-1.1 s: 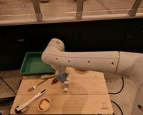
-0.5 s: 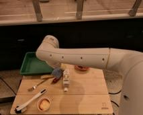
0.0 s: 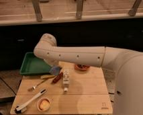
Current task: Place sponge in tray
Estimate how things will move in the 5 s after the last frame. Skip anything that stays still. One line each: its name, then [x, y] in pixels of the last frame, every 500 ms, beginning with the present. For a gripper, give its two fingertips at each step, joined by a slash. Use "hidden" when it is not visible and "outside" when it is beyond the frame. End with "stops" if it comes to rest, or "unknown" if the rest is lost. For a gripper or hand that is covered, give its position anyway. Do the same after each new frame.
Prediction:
blue sponge: [55, 70] [52, 68] [50, 66] [48, 64] [46, 64] [45, 63] [44, 63] [43, 63] [42, 63] [41, 63] [42, 64]
robot gripper: [51, 68]/[59, 67] [48, 65]/[56, 64] [46, 64]/[54, 63] [44, 62]/[52, 61] [43, 61]/[50, 60] [42, 61]/[49, 60] [40, 61]/[48, 60] [39, 61]/[47, 60] [38, 61]/[46, 60] [37, 61]/[45, 60] [35, 61]/[46, 60]

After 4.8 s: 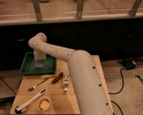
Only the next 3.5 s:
blue sponge: [40, 63] [44, 66] stops
robot gripper: [36, 61]/[44, 60] [34, 61]/[48, 60] [33, 61]/[49, 60] stops

